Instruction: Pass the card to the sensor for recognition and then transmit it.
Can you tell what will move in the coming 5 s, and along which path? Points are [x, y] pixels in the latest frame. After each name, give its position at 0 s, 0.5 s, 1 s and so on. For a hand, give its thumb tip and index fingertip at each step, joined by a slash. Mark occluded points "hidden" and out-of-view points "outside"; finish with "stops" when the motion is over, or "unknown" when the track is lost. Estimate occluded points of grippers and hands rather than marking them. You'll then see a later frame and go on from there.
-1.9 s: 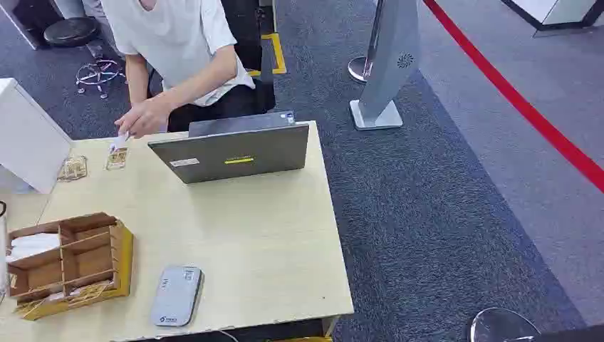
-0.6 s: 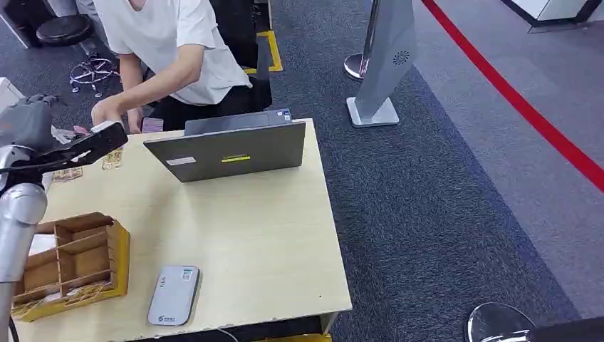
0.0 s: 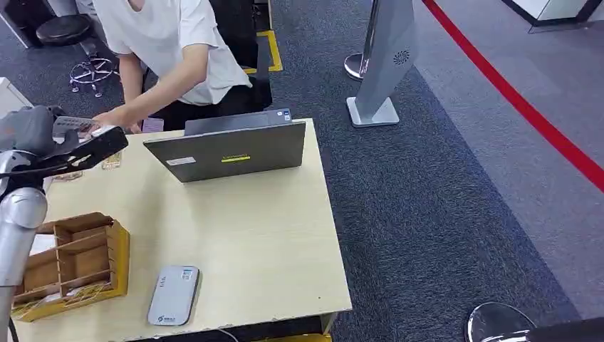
white ID card: [74, 127] [127, 185] [149, 237] [154, 279] [150, 281] [113, 216] [76, 151] [98, 121] [158, 134] hidden hidden
wooden compartment box: [67, 265] [66, 266] [80, 261] stops
robot hand: [68, 131]/[62, 113] [128, 189]/[126, 179] [148, 242]/[146, 232] [151, 284]/[149, 273] [148, 285]/[146, 274] [108, 222]/[102, 207] [67, 160]/[58, 140] [56, 141]/[26, 95] [98, 230]/[72, 163] [110, 293]/[96, 227] [103, 310]/[88, 244]
human hand on the left: [142, 120]/[138, 133] [146, 120]/[139, 132] [145, 119]/[139, 132] [145, 117]/[141, 132] [149, 113]/[143, 129] [149, 114]/[143, 130] [148, 115]/[143, 130] [148, 114]/[143, 129] [149, 113]/[142, 128] [163, 113]/[164, 127] [181, 110]/[187, 122]
human hand on the right: [87, 126]/[85, 135] [94, 182]/[106, 197] [79, 218]/[100, 225] [143, 90]/[147, 97] [199, 111]/[203, 118] [151, 108]/[153, 116] [103, 105]/[103, 113] [107, 109]/[108, 119] [148, 111]/[150, 123] [184, 109]/[191, 120] [200, 109]/[212, 119]

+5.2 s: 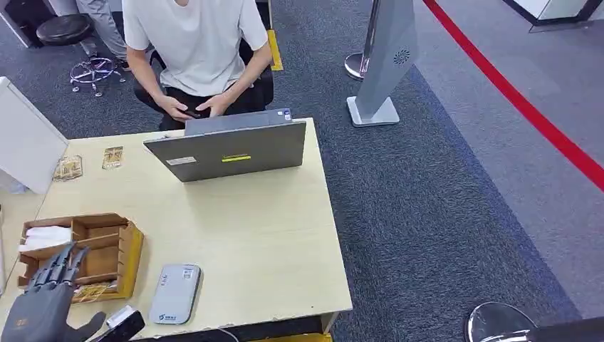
wooden compartment box: [80, 261] [80, 261] [80, 261] [80, 261] [80, 261] [80, 261] [80, 261] [80, 262] [74, 266] [67, 271] [70, 274]
gold patterned card: [92, 292] [92, 292] [92, 292] [92, 292] [92, 292] [92, 292] [92, 292] [94, 290] [92, 284] [83, 265] [54, 198]
robot hand: [102, 315]/[87, 248] [84, 308]/[53, 248] [93, 306]/[57, 251] [101, 307]/[65, 254] [102, 310]/[66, 258] [102, 311]/[66, 259] [104, 306]/[68, 254] [96, 298]/[80, 271] [91, 288]/[88, 277] [85, 268]/[82, 257] [57, 200]/[52, 189]
human hand on the right: [196, 109]/[210, 119] [189, 110]/[202, 119] [189, 110]/[203, 119] [190, 110]/[203, 119] [190, 110]/[203, 120] [191, 111]/[203, 120] [191, 111]/[203, 120] [191, 111]/[203, 120] [158, 121]/[164, 136] [109, 139]/[107, 163] [69, 146]/[69, 177]

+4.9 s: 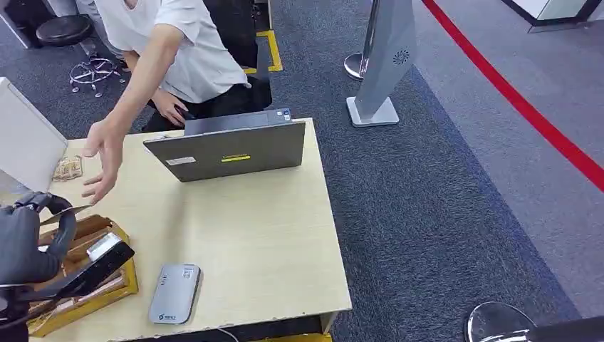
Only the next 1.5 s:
gold patterned card: [64, 214] [13, 131] [19, 148] hidden
robot hand: [68, 215]/[64, 204] [11, 138]/[6, 127] [35, 163]/[8, 131] [45, 189]/[0, 156]
human hand on the right: [86, 154]/[84, 184] [0, 115]/[11, 147] [42, 163]/[46, 178] [68, 194]/[80, 215]

